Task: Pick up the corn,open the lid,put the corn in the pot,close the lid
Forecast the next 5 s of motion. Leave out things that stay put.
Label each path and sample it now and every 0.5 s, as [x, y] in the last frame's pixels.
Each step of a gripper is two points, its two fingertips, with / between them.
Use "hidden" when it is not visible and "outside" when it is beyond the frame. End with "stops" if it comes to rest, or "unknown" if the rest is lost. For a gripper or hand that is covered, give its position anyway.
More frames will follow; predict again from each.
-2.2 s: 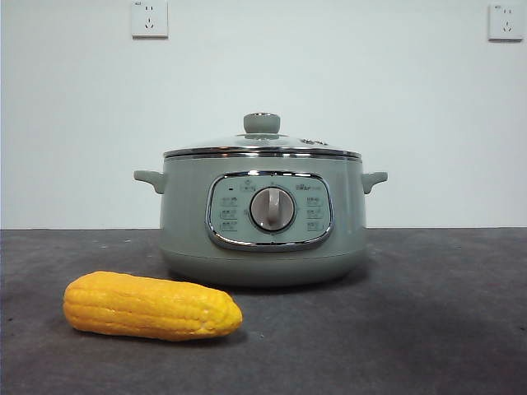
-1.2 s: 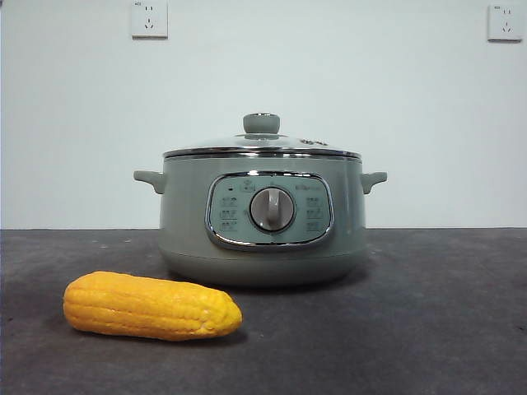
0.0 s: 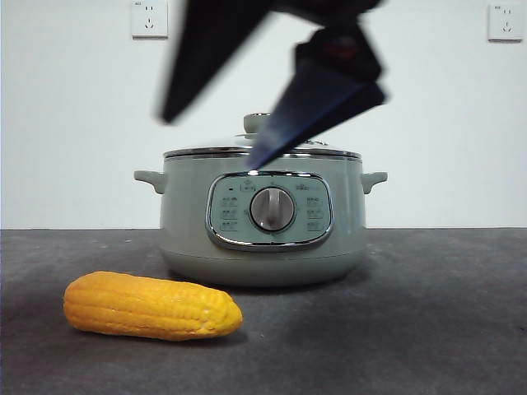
yellow corn cob: [152, 306] [152, 306] [152, 306] [151, 307] [147, 312] [271, 150] hidden hidden hidden hidden hidden
glass pot lid with knob: [262, 142] [262, 142] [262, 142] [262, 142] [262, 142] [262, 142] [262, 142] [262, 142] [262, 142] [262, 142] [245, 128]
left gripper: outside outside outside outside outside outside [184, 67]/[226, 0] [210, 92]/[258, 53] [237, 120]/[285, 110] [247, 130]/[279, 127] [232, 113]/[263, 110]
right gripper: [166, 120]/[251, 166] [58, 162]/[187, 190] [48, 266]/[173, 249] [61, 328]/[165, 285] [90, 336]/[159, 296] [227, 166]/[267, 142] outside outside outside outside outside

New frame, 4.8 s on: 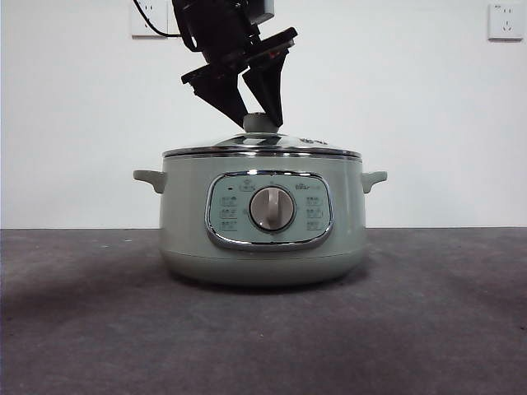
glass pot lid with knob: [262, 142] [216, 104] [112, 84] [62, 87] [59, 87] [97, 86] [172, 98] [223, 117] [249, 133] [261, 139] [264, 141]
left gripper: [249, 130]/[279, 127] [203, 85]/[233, 81] [102, 64]/[133, 63] [52, 67]/[85, 67] [49, 67]/[82, 67] [85, 64]/[118, 64] [159, 74]/[194, 74] [209, 94]/[245, 93] [235, 114]/[270, 113] [247, 125]/[280, 123] [250, 130]/[282, 127]
right gripper: outside outside [275, 93]/[314, 86] [238, 183]/[273, 181] [234, 206]/[272, 203] [313, 43]/[331, 45] outside outside outside outside outside

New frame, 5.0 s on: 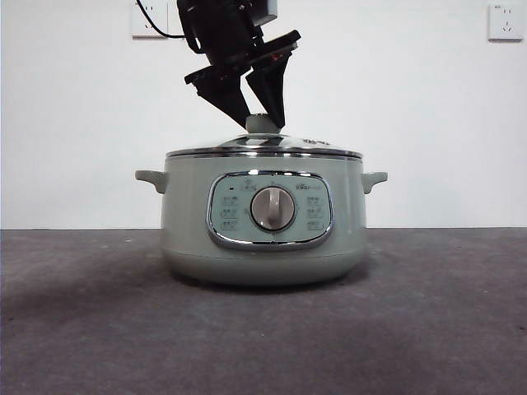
left gripper: [250, 130]/[282, 128] [248, 131]/[283, 127] [201, 2]/[251, 0] outside outside outside outside outside outside outside outside

